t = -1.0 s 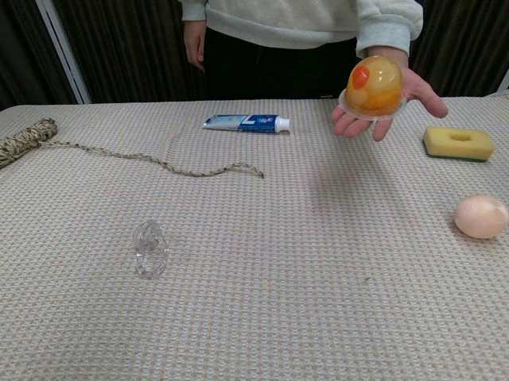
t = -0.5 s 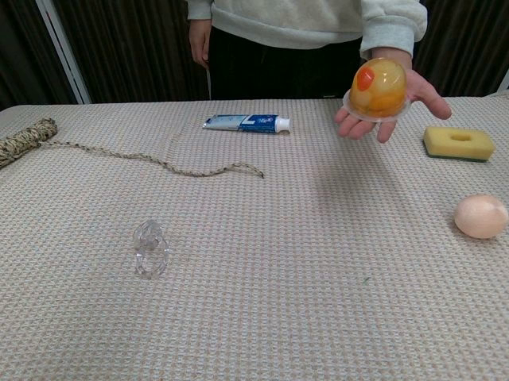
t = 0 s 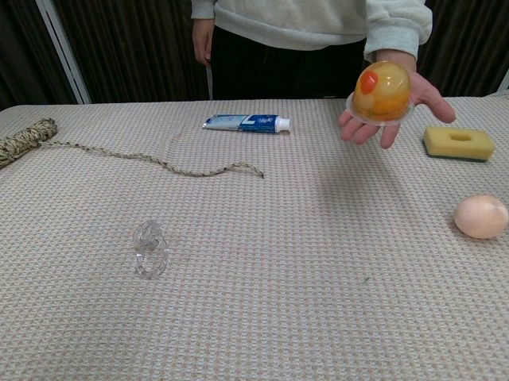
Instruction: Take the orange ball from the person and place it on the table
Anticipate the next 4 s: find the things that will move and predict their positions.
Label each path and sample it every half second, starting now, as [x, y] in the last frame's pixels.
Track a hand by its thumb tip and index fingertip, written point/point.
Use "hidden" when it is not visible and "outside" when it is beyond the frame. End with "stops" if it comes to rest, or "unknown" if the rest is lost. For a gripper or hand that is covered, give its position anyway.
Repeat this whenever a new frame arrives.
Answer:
orange jelly cup ball: [381, 94] [380, 96] [380, 96] [376, 95] [408, 74] [452, 54] hidden [488, 238] [457, 248]
pale peach egg: [480, 216] [480, 216] [480, 216] [480, 216] [480, 216] [480, 216] [480, 216] [464, 196] [439, 166]
human hand on the right: [452, 120]/[385, 147] [451, 123]/[385, 150] [451, 125]/[383, 151] [445, 127]/[375, 155] [446, 128]/[376, 156] [439, 125]/[371, 152] [433, 121]/[366, 144] [444, 109]/[375, 132] [455, 97]/[383, 121]
black-fingered robot hand: outside outside [366, 117]/[348, 63] [353, 106]/[348, 84] [381, 83]/[377, 60] [423, 66]/[418, 40] outside [504, 235]/[492, 200] [507, 241]/[477, 183]

